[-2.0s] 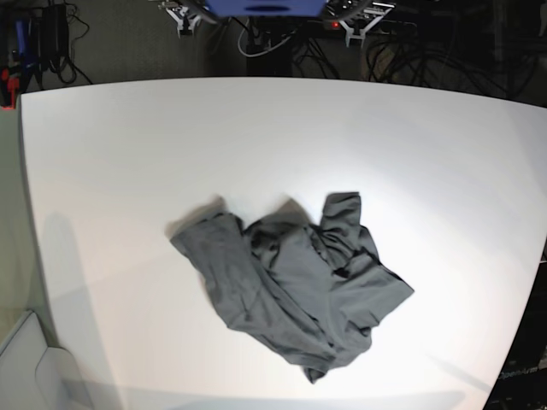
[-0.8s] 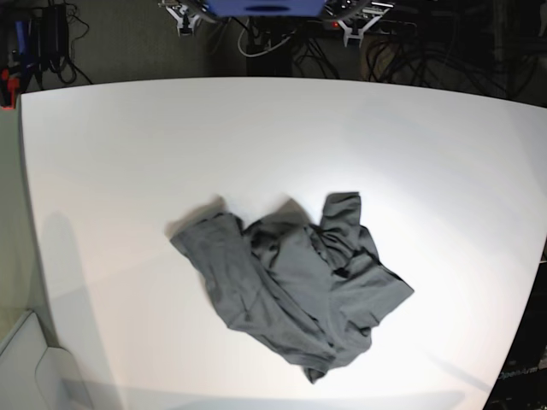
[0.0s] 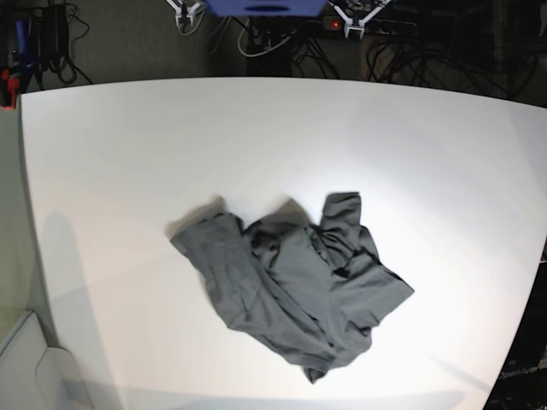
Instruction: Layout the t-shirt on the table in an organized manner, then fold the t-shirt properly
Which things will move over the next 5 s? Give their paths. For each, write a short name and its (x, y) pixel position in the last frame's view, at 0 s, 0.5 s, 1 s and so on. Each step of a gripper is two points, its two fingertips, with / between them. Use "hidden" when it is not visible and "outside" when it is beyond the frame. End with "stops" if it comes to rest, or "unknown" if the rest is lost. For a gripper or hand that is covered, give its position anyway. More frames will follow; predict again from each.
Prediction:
robot's left gripper: (345, 2)/(345, 2) outside outside (393, 34)/(393, 33) (427, 70)/(427, 70) (473, 122)/(452, 123) (516, 194)/(492, 199) (514, 247)/(496, 260) (461, 274)/(439, 280) (427, 298)/(405, 303) (398, 283)/(376, 286)
robot's right gripper: outside outside outside (139, 37)/(137, 37) (130, 74)/(118, 76) (126, 125)/(113, 125) (130, 164)/(104, 165) (132, 176)/(106, 177) stops

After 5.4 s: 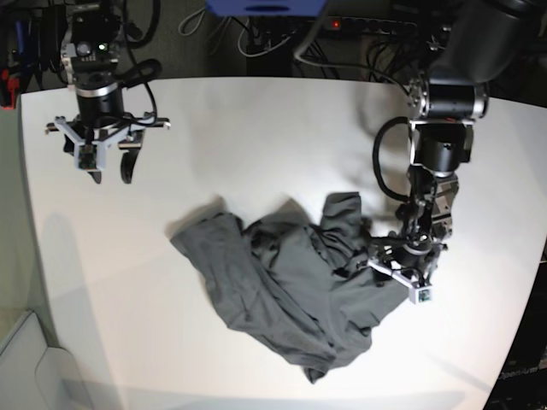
gray t-shirt: (295, 284) (321, 281) (348, 279) (356, 280) (355, 279) (352, 278) (346, 274) (338, 270) (313, 274) (297, 277) (297, 277)
robot's left gripper: (398, 278)/(376, 282) (394, 276)/(393, 276) (441, 284)/(440, 284) (445, 355)/(444, 356) outside outside outside outside outside outside (365, 296)/(338, 288)
robot's right gripper: (132, 178)/(107, 178) (132, 177)/(106, 177) (132, 173)/(107, 173) (133, 175)/(107, 175) (133, 175)/(107, 175) (132, 174)/(107, 174) (131, 172)/(105, 172) (101, 173)/(77, 171) (103, 172)/(78, 170) (103, 173)/(79, 171) (113, 174)/(88, 174)

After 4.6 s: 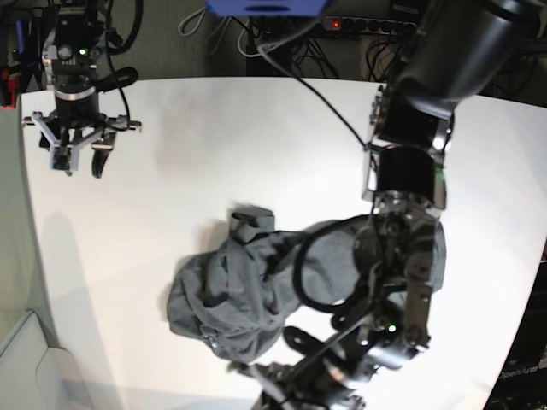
robot's left gripper: outside (383, 267)/(357, 260) (415, 273)/(409, 275) (412, 287)/(412, 287) (417, 287)/(416, 287) (434, 282)/(434, 282) (436, 271)/(436, 271) (436, 271)/(436, 271) (436, 271)/(435, 271) (427, 273)/(427, 273) (425, 273)/(425, 273)
robot's right gripper: (104, 173)/(79, 171) (114, 174)/(89, 174) (125, 173)/(100, 174) (127, 174)/(102, 175) (164, 177)/(138, 180) (238, 216)/(213, 224) (261, 220)/(252, 223) (235, 269)/(224, 272) (225, 303)/(210, 308) (237, 301)/(222, 306) (235, 296)/(234, 296)

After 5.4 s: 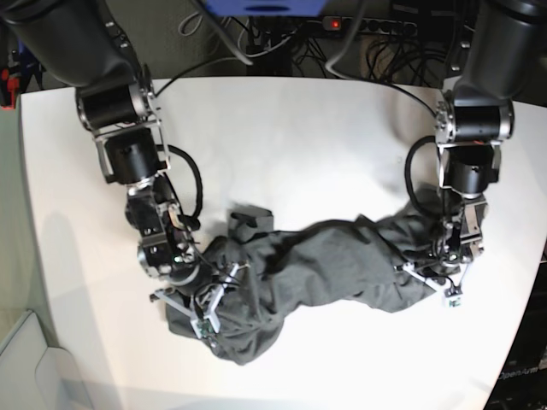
gray t-shirt: (297, 277) (297, 277) (297, 277) (297, 277) (297, 275) (291, 272) (281, 254) (268, 226) (265, 220) stops
robot's left gripper: (426, 272)/(426, 272) (426, 272)/(425, 272) (425, 272)/(425, 272) (425, 272)/(425, 272) (426, 270)/(426, 270) (423, 269)/(423, 269) (413, 288)/(413, 288) (425, 273)/(425, 273) (455, 253)/(451, 254) (471, 241)/(449, 245) (471, 251)/(448, 256)
robot's right gripper: (223, 300)/(222, 300) (244, 312)/(220, 320) (249, 307)/(224, 318) (238, 304)/(232, 307) (203, 319)/(201, 320) (190, 263)/(188, 264) (159, 222)/(157, 223) (108, 186)/(106, 187) (105, 172)/(85, 184) (172, 201)/(142, 212) (270, 173)/(269, 174)

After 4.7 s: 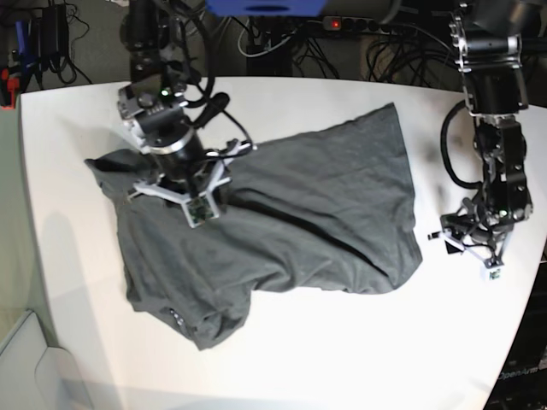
gray t-shirt: (265, 220) (265, 220) (264, 218) (260, 211) (260, 198) (260, 197) (276, 201) (287, 203) (287, 203) (286, 204) (279, 205)
robot's left gripper: (470, 242)/(447, 246) (463, 250)/(441, 255) (443, 249)/(421, 255) (434, 249)/(413, 256) (416, 283)/(403, 288) (336, 243)/(336, 243) (372, 233)/(372, 233) (405, 228)/(404, 228) stops
robot's right gripper: (221, 209)/(207, 215) (284, 182)/(282, 182) (284, 163)/(283, 163) (274, 138)/(273, 139) (248, 169)/(247, 170) (217, 260)/(216, 261) (216, 295)/(215, 295) (213, 330)/(212, 330) (171, 334)/(170, 334) (170, 285)/(160, 286) (127, 263)/(119, 263)

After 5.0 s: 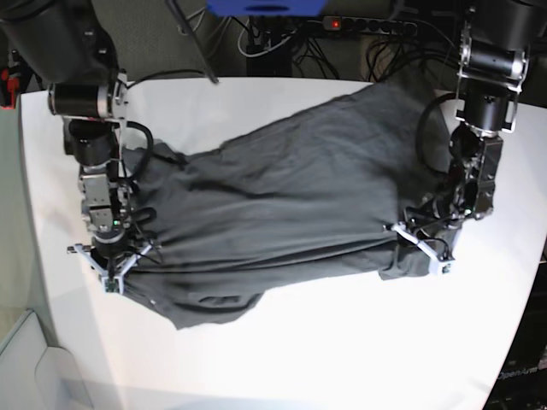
gray t-shirt: (279, 205) (252, 186) (253, 186) (253, 185) stops
robot's left gripper: (404, 229)/(404, 229) (352, 204)/(352, 204) (345, 228)/(345, 228) (422, 238)/(409, 242) (425, 257)/(405, 263) (380, 249)/(360, 252) (380, 237)/(377, 238) (417, 257)/(416, 258) (475, 252)/(474, 253) (450, 214)/(448, 215) (387, 218)/(371, 223)
robot's right gripper: (127, 263)/(119, 263) (102, 240)/(97, 240) (152, 268)/(146, 269) (223, 208)/(217, 210) (220, 187)/(217, 188) (220, 187)/(217, 188) (219, 187)/(217, 188) (215, 185)/(213, 186) (207, 185)/(205, 186) (205, 206)/(204, 206) (202, 287)/(188, 292)

